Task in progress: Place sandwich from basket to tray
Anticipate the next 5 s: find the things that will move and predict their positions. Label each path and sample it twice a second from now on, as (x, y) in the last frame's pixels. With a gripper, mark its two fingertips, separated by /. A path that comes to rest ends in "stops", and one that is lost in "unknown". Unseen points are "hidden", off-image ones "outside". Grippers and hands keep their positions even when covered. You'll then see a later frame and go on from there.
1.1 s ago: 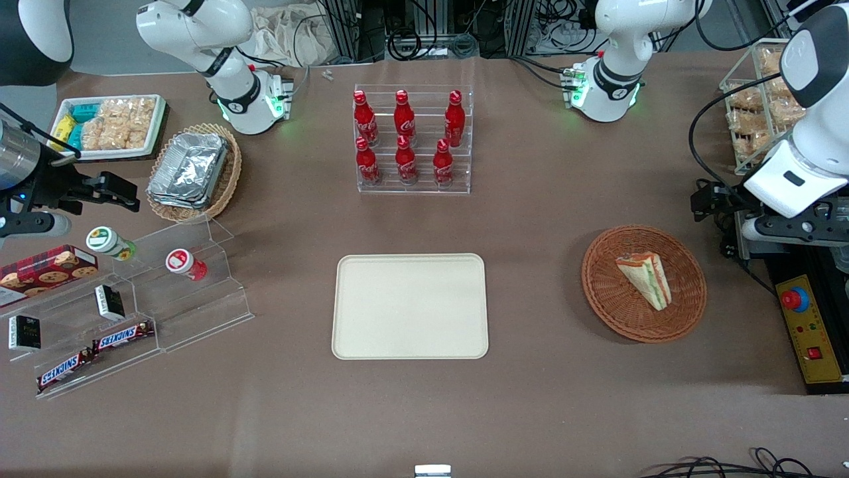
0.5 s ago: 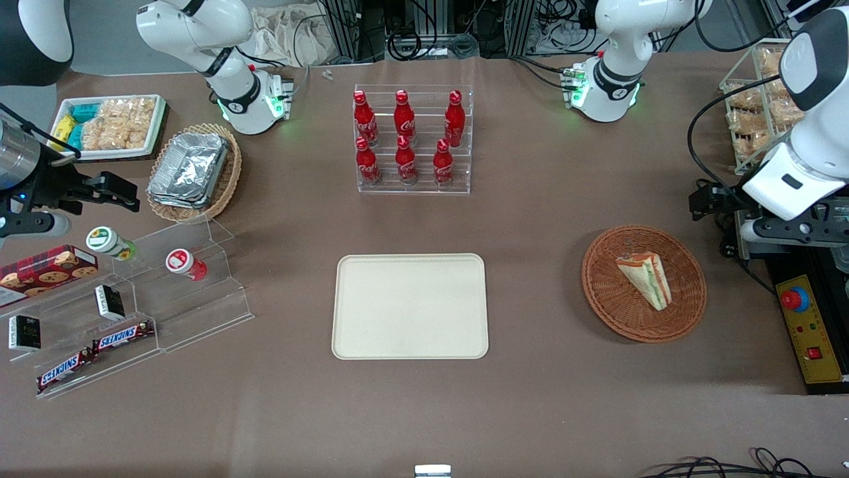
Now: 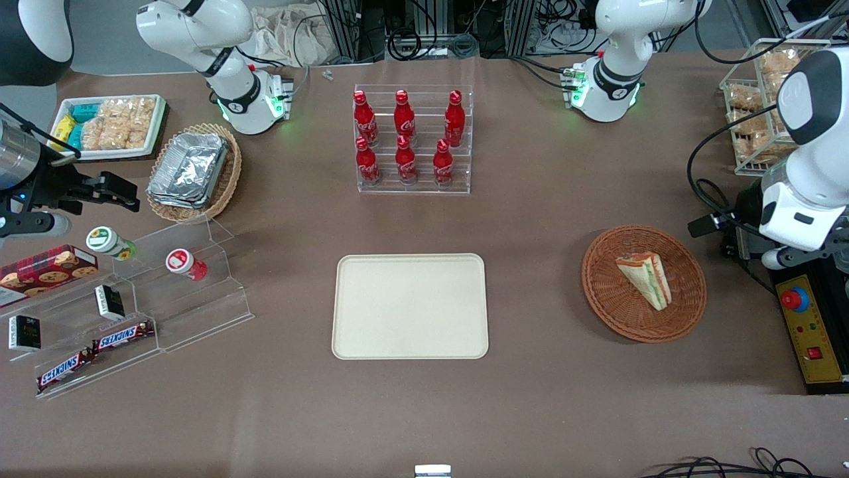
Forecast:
gripper: (695, 241)/(738, 225) (671, 270)/(702, 249) (653, 286)/(675, 260) (646, 290)/(665, 263) (644, 287)/(657, 269) (652, 286)/(660, 277) (605, 284)/(611, 280) (478, 293)/(484, 291) (460, 300)/(468, 298) (451, 307)/(485, 300) (539, 287)/(583, 274)

